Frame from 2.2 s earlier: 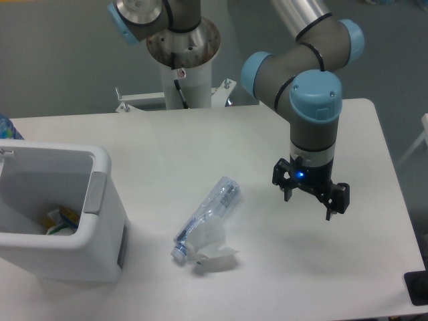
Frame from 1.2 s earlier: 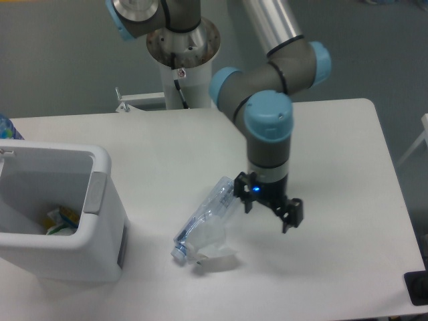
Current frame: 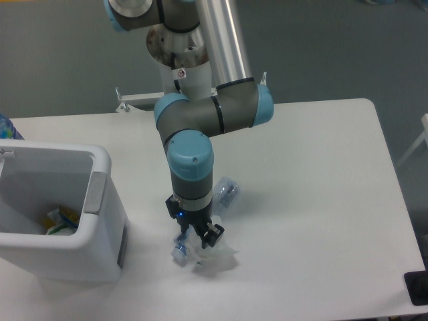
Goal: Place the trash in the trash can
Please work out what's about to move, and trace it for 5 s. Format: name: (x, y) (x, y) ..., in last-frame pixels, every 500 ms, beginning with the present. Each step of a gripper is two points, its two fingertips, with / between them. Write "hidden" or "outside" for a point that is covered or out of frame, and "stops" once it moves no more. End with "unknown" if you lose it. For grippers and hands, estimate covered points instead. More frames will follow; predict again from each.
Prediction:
crumpled white wrapper: (211, 245) (210, 250) (207, 255) (204, 260) (151, 238) (59, 193) (58, 203) (57, 213) (56, 221) stops
gripper: (201, 241)/(192, 235) (193, 243)/(193, 243) (198, 244)/(198, 244) (204, 255)/(204, 255) (167, 225)/(167, 225) (52, 169)/(52, 169) (24, 157)/outside (86, 180)/(37, 148) (199, 251)/(150, 230) (224, 261)/(183, 245) (204, 259)/(169, 242)

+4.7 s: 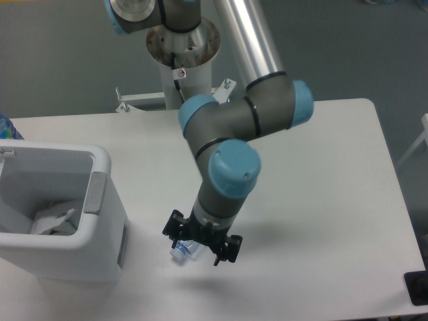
clear plastic bottle: (207, 219) (207, 219) (207, 219) (207, 221) (216, 219) (231, 227) (160, 202) (89, 178) (53, 179) (44, 188) (55, 203)
gripper: (215, 259)/(176, 243) (201, 261)/(166, 244) (195, 263)/(168, 249) (193, 261)/(174, 251) (196, 258)/(191, 255) (217, 270)/(214, 268) (178, 243)/(174, 241) (66, 180)/(61, 175) outside outside (30, 191)/outside

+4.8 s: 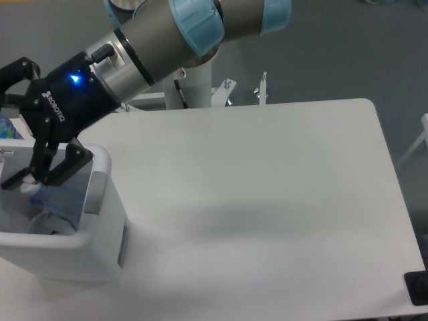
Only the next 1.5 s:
clear plastic bottle: (57, 200) (53, 208) (50, 215) (47, 223)
gripper: (4, 182)/outside (141, 211)/(96, 165) (283, 238)/(238, 219) (320, 220)/(281, 202)

